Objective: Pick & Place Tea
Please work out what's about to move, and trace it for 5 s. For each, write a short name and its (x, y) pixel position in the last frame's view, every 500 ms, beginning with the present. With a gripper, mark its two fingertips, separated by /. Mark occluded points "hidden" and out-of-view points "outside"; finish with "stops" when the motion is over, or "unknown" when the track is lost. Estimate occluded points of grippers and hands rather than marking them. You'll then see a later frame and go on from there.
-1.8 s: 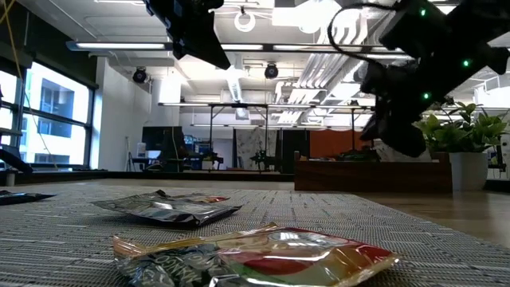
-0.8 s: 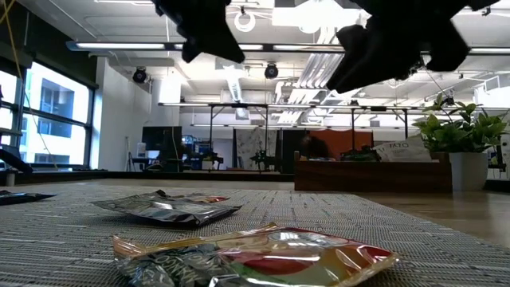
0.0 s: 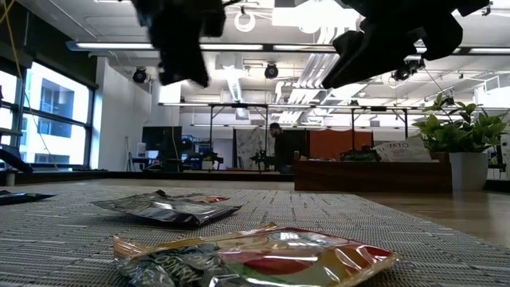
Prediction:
dark green tea packet: (14, 198) (14, 198) (14, 198) (12, 195) (73, 159) (230, 77) (292, 117) (346, 107) (362, 127) (365, 152) (363, 159)
robot's left gripper: (212, 80)/(212, 76) (68, 120)/(76, 117) outside outside (19, 172)/(21, 172) (222, 74)/(222, 74) (286, 108)/(286, 108) (339, 99)/(339, 99) (355, 117)/(355, 117) (357, 131)/(359, 133) (340, 119)/(348, 131)
robot's right gripper: (333, 85)/(325, 86) (334, 87)/(326, 87) (334, 87)/(326, 87) (333, 85)/(325, 86) (329, 80)/(322, 82) (317, 62)/(313, 72) (350, 91)/(350, 97) (428, 88)/(427, 94) (418, 56)/(416, 64) stops

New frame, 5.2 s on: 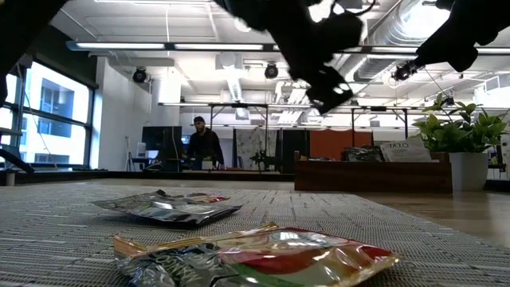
robot's left gripper: (323, 86)/(331, 98) (196, 103)/(200, 108) (106, 118)/(97, 122) (106, 88)/(101, 86) outside (78, 49)/(79, 22) (105, 189)/(131, 175) (106, 203)/(145, 182) (169, 170)/(214, 138) (108, 189)/(152, 168) (104, 193)/(147, 175)
robot's right gripper: (417, 55)/(415, 63) (416, 56)/(414, 64) (412, 62)/(410, 69) (401, 45)/(398, 52) (398, 24)/(392, 32) (393, 39)/(387, 45) (397, 51)/(388, 54) (408, 43)/(401, 47) (409, 44)/(400, 49) (417, 13)/(404, 24) (434, 29)/(418, 41)

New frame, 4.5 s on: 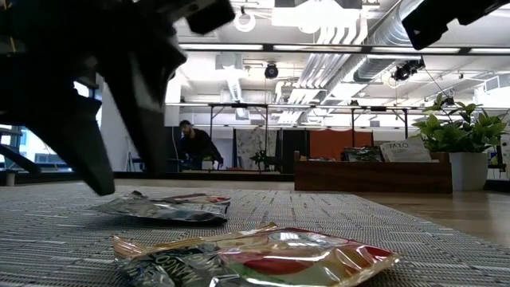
silver and black tea packet: (163, 209) (164, 209) (165, 210) (168, 210) (177, 210) (207, 209) (239, 204) (287, 215) (287, 215) (277, 216) (261, 218)
orange tea packet: (191, 199) (191, 199) (191, 199) (192, 199) (194, 199) (211, 199) (235, 199) (247, 199) (247, 199) (244, 200) (239, 200)
mango tea packet: (255, 259) (255, 259) (255, 259) (256, 259) (262, 259) (316, 252) (357, 238) (392, 234) (392, 234) (386, 234) (375, 234)
grey woven placemat: (219, 235) (219, 235) (219, 235) (219, 235) (221, 235) (231, 234) (237, 225) (242, 223) (242, 223) (241, 224) (238, 226)
robot's left gripper: (108, 189)/(152, 168) (104, 193)/(147, 175) (124, 194)/(160, 183) (114, 197)/(156, 184) (107, 195)/(150, 179) (129, 238)/(169, 227) (171, 234)/(174, 233) (230, 183)/(230, 183) (235, 181)/(237, 180) (237, 184)/(266, 172) (215, 216)/(249, 203)
robot's right gripper: (417, 13)/(404, 24) (434, 29)/(418, 41) (432, 29)/(417, 42) (425, 34)/(411, 45) (423, 35)/(410, 46) (423, 35)/(410, 46) (416, 52)/(404, 61) (413, 78)/(398, 91) (391, 164)/(372, 167) (332, 218)/(331, 218) (333, 250)/(333, 250)

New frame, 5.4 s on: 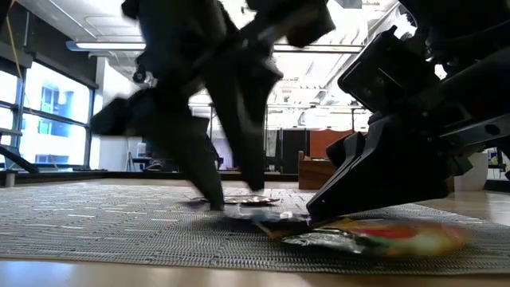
silver and black tea packet: (275, 218) (261, 210) (263, 209) (298, 155) (333, 101) (358, 104) (364, 141) (363, 147) (363, 158) stops
orange tea packet: (236, 200) (235, 200) (237, 200) (241, 200) (245, 200) stops
mango tea packet: (370, 237) (369, 240) (376, 236) (398, 239) (420, 242) (429, 243) stops
robot's left gripper: (218, 207)/(253, 194) (187, 175)/(225, 162) (219, 223)/(259, 211) (245, 215)/(249, 214) (322, 59)/(323, 58) (347, 97)/(348, 97) (360, 125)/(360, 125) (349, 134)/(349, 134) (344, 133)/(351, 136) (342, 103)/(356, 101) (307, 43)/(321, 39)
robot's right gripper: (333, 251)/(333, 251) (335, 252)/(334, 252) (335, 252)/(335, 252) (345, 215)/(342, 214) outside outside outside outside outside outside (494, 58)/(469, 67)

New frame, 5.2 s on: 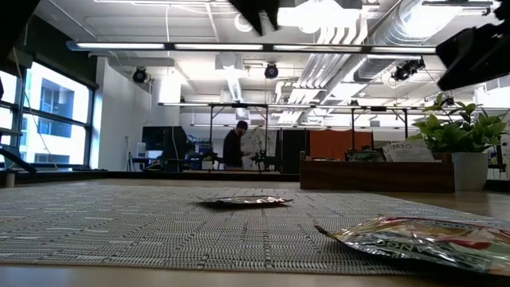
robot's left gripper: (268, 41)/(281, 37) (191, 129)/(213, 132) (177, 145)/(209, 138) (156, 153)/(178, 155) (124, 51)/(141, 43) (85, 60)/(101, 58) (153, 163)/(180, 142) (197, 202)/(226, 180) (199, 200)/(229, 178) (210, 199)/(238, 178) (215, 194)/(237, 178)
robot's right gripper: (476, 75)/(445, 86) (435, 135)/(403, 138) (384, 134)/(359, 143) (317, 125)/(311, 129) (295, 133)/(291, 137) (296, 137)/(291, 141) (290, 145)/(287, 147) (277, 174)/(277, 172) (270, 197)/(270, 195) stops

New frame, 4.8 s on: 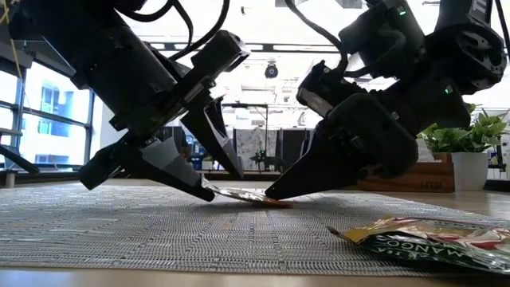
orange tea packet: (247, 195) (249, 195) (280, 150) (296, 140) (312, 130) (319, 130) (317, 141) (316, 148) (318, 153) stops
robot's left gripper: (213, 195)/(239, 176) (225, 186)/(228, 184) (264, 133)/(265, 132) (317, 65)/(317, 65) (316, 113)/(316, 113) (316, 115)/(316, 115) (310, 137)/(311, 137) (310, 136)/(312, 138) (321, 113)/(328, 116) (300, 55)/(302, 55) outside
robot's right gripper: (274, 199)/(273, 198) (273, 197)/(273, 196) (325, 90)/(316, 98) (486, 42)/(461, 55) (484, 64)/(462, 73) (475, 62)/(456, 71) (476, 62)/(456, 71) (477, 62)/(457, 72) (477, 62)/(457, 72) (476, 91)/(458, 96) (342, 101)/(342, 101)

